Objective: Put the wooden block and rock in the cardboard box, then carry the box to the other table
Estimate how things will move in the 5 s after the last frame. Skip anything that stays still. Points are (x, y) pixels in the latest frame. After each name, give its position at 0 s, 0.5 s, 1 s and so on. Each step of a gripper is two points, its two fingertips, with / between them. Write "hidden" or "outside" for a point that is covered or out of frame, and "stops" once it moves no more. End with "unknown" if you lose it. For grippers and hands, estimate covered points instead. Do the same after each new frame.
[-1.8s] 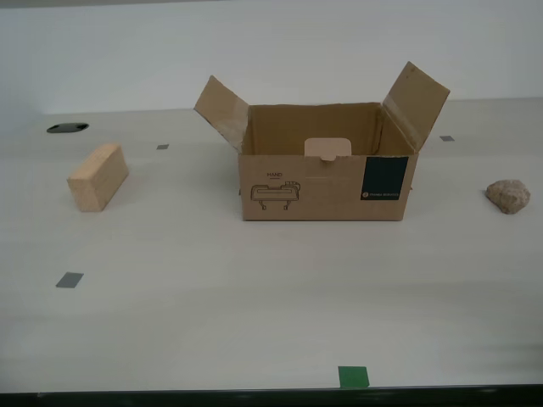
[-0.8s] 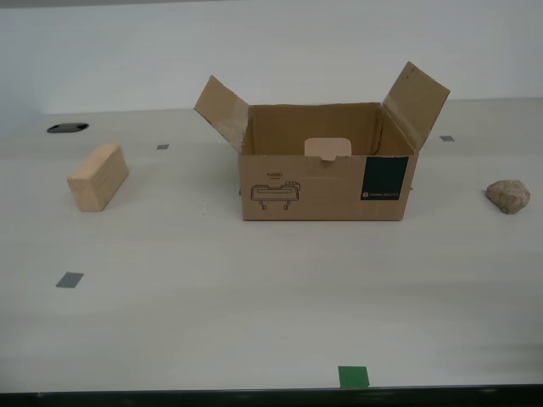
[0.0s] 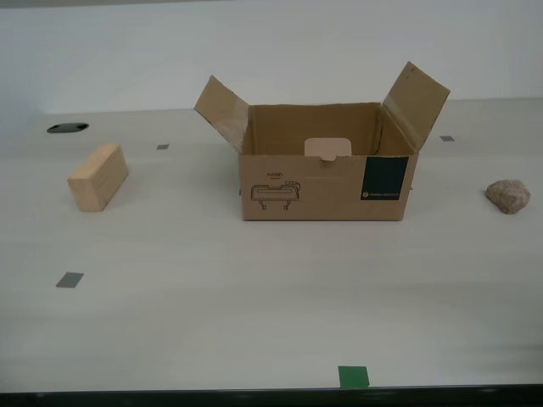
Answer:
left gripper: outside outside outside (6, 27)/(59, 22) (35, 94)/(84, 89) (53, 143)/(99, 139) (74, 161)/(116, 158) (81, 161)/(123, 159) stops
right gripper: outside outside outside outside outside outside outside outside outside (523, 121)/(541, 120) (504, 151)/(541, 148)

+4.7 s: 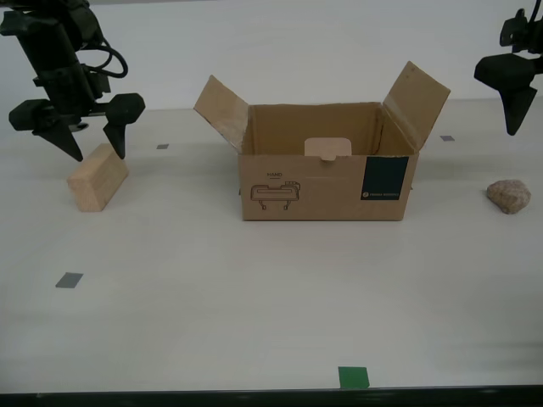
left gripper: (81, 160)/(122, 159) (81, 160)/(122, 159) (81, 160)/(122, 158) (81, 160)/(123, 157) (82, 165)/(124, 163) (83, 184)/(127, 183) (85, 186)/(128, 184) (86, 188)/(129, 186) (87, 189)/(129, 187) (87, 189)/(127, 188) (90, 186)/(120, 190)
right gripper: (512, 134)/(541, 132) (499, 161)/(541, 159) (494, 173)/(539, 170) (488, 184)/(535, 181) (485, 193)/(532, 190) (488, 197)/(534, 193) (487, 200)/(533, 196) (487, 202)/(533, 198) (489, 208)/(531, 204) (493, 213)/(528, 209) (498, 210)/(520, 207)

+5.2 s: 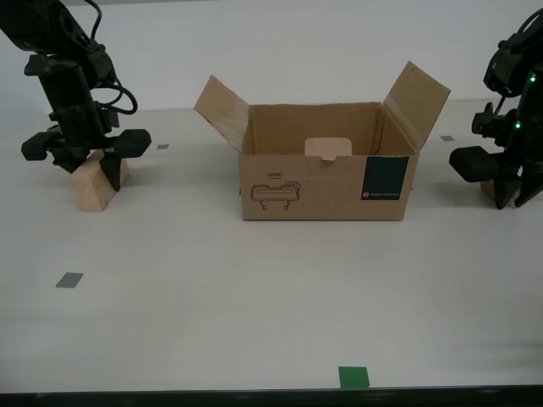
wooden block: (99, 178) (99, 172) (99, 166) (99, 160) (85, 102) (91, 42) (108, 14) hidden hidden (277, 4) (278, 32)
brown rock: (502, 188) (505, 173) (508, 159) (511, 144) (531, 86) (538, 30) (533, 7) hidden hidden hidden hidden
left gripper: (92, 186)/(117, 190) (92, 179)/(118, 183) (92, 172)/(118, 177) (92, 165)/(119, 170) (76, 108)/(109, 113) (83, 48)/(119, 51) (103, 17)/(138, 19) outside outside (273, 0)/(305, 3) (280, 43)/(300, 46)
right gripper: (500, 209)/(518, 206) (503, 195)/(521, 193) (506, 182)/(524, 179) (509, 168)/(527, 166) (531, 114)/(540, 111) (537, 59)/(541, 57) (529, 38)/(541, 37) outside outside outside (405, 11)/(417, 17)

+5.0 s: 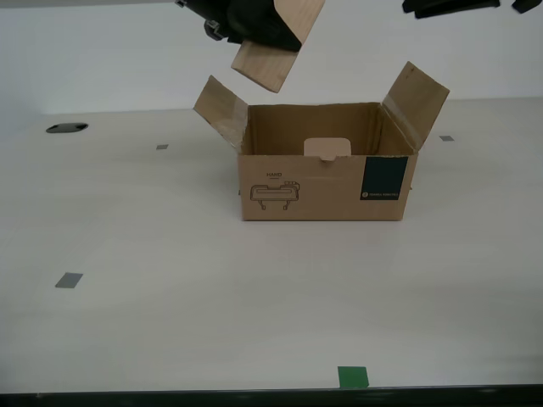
wooden block: (278, 34) (277, 57) (275, 58) (273, 59) (275, 67) (294, 98) (312, 130) (327, 155) stops
brown rock: hidden (387, 47) hidden hidden hidden hidden hidden (269, 149) stops
open cardboard box: (322, 158) (322, 158) (322, 158) (322, 158) (321, 157) (314, 155) (308, 152) (302, 150) stops
left gripper: (280, 46)/(300, 48) (278, 70)/(297, 75) (276, 70)/(295, 76) (275, 71)/(293, 77) (272, 67)/(290, 73) (266, 43)/(281, 48) (260, 19)/(273, 24) (247, 1)/(260, 4) (208, 4)/(230, 1) (165, 35)/(197, 18) (150, 75)/(185, 60)
right gripper: (405, 11)/(417, 17) (377, 76)/(390, 80) (371, 80)/(387, 85) (365, 85)/(384, 90) (360, 88)/(381, 94) outside outside outside outside outside outside

